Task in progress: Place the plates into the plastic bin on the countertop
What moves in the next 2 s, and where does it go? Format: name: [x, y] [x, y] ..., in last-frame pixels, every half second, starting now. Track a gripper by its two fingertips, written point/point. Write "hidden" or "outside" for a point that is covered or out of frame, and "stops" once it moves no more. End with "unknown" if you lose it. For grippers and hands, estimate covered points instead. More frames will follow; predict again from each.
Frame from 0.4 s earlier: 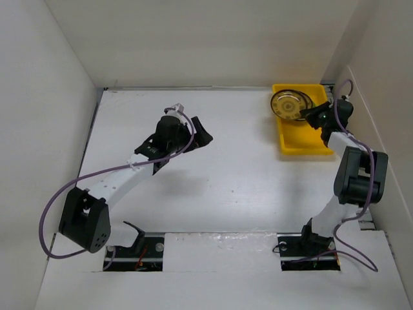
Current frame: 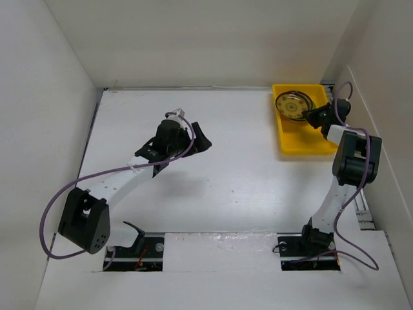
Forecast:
robot's left gripper: [192, 148]/[211, 144] [194, 150]/[213, 146] [195, 155]/[215, 151] [163, 138]/[186, 130] [123, 156]/[146, 145]
robot's right gripper: [304, 113]/[304, 113] [309, 107]/[311, 114] [310, 102]/[316, 119] [278, 121]/[298, 129] [307, 155]/[332, 156]

